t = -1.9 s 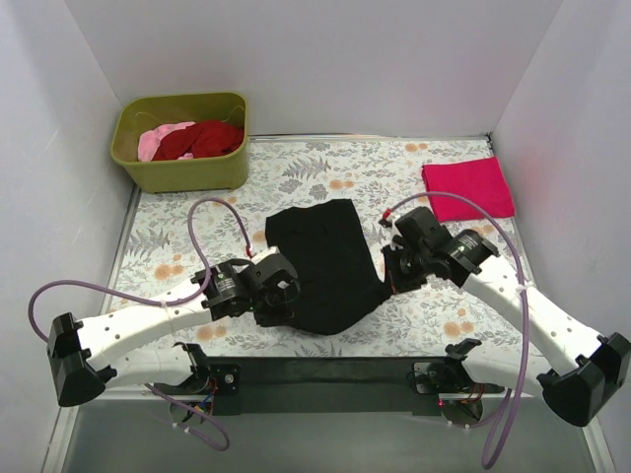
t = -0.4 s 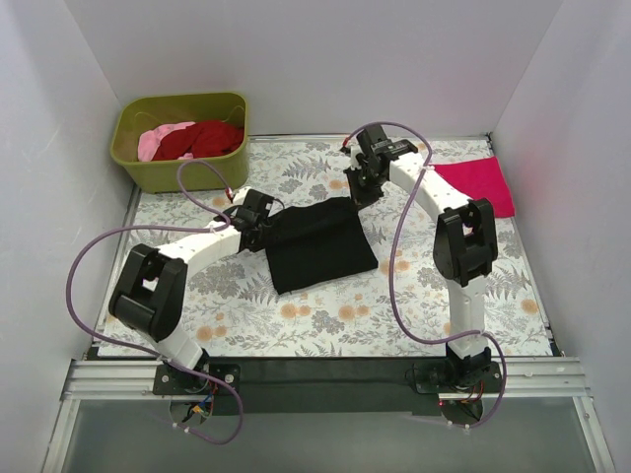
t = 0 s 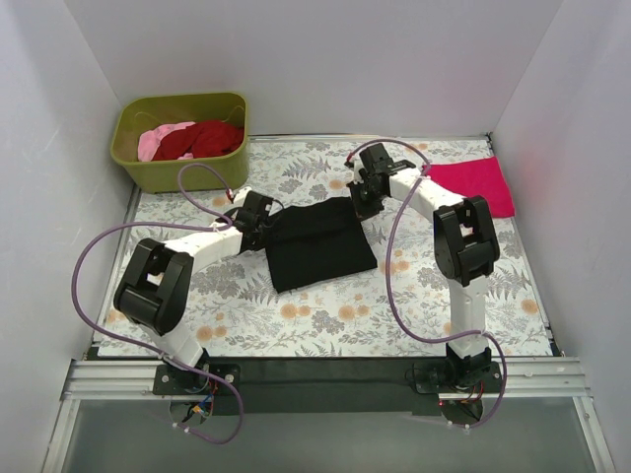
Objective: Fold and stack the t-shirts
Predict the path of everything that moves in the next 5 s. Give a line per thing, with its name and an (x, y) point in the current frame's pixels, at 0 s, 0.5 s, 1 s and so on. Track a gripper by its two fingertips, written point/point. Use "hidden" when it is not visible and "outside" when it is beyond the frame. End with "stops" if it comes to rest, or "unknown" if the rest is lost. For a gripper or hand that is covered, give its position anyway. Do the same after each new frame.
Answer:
robot's left gripper: (274, 238)/(274, 238) (276, 231)/(277, 230) (280, 228)/(280, 227) (277, 230)/(289, 210) (295, 256)/(307, 241) (298, 265)/(309, 251) (291, 231)/(299, 217) (290, 216)/(292, 213) (291, 218)/(298, 202) (296, 241)/(298, 235) (289, 242)/(291, 237)
robot's right gripper: (355, 220)/(355, 220) (358, 215)/(358, 215) (362, 211)/(362, 211) (358, 212)/(369, 210) (331, 228)/(339, 226) (344, 197)/(352, 198) (355, 201)/(360, 202) (360, 255)/(364, 257) (365, 251)/(368, 252) (336, 195)/(339, 196) (352, 207)/(355, 209)

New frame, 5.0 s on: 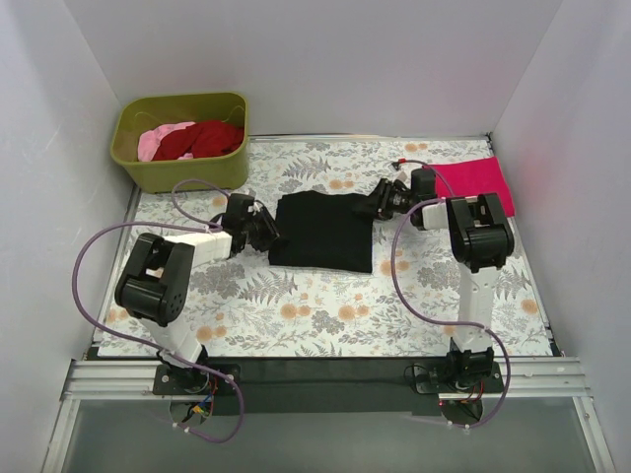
black t-shirt: (322, 232) (322, 232) (322, 232) (322, 232) (322, 233) (325, 233) (345, 226) (405, 198) (434, 187) (444, 186) (458, 188)
robot's left gripper: (289, 241)/(291, 234) (336, 255)/(357, 247) (365, 279)/(382, 281) (373, 271)/(373, 271) (371, 265)/(371, 265) (375, 267)/(375, 267) (358, 266)/(383, 258) (261, 247)/(280, 223) (259, 254)/(278, 230) stops
robot's right gripper: (353, 207)/(356, 210) (390, 203)/(409, 206) (415, 251)/(445, 260) (400, 257)/(424, 267) (379, 244)/(393, 259) (353, 234)/(361, 242) (371, 222)/(372, 222) (431, 183)/(431, 183) (457, 162)/(458, 162) (472, 156)/(472, 156) (491, 164)/(491, 163)

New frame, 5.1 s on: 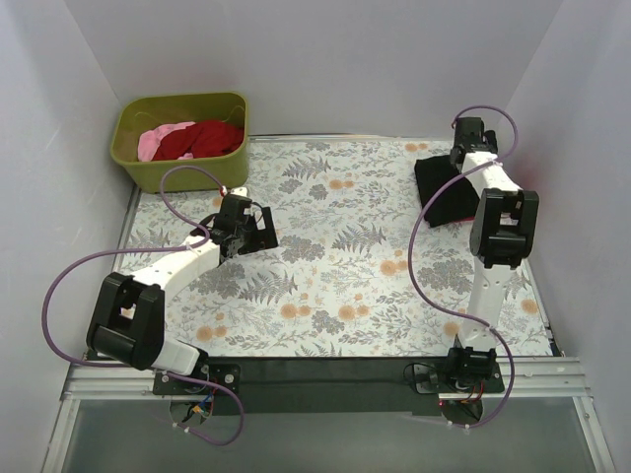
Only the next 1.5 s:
robot's left gripper: (256, 255)/(276, 232) (254, 254)/(274, 232) (241, 237)/(260, 210) (179, 249)/(179, 223)
robot's right gripper: (495, 174)/(495, 174) (496, 185)/(522, 179) (510, 151)/(555, 161) (500, 226)/(548, 238)

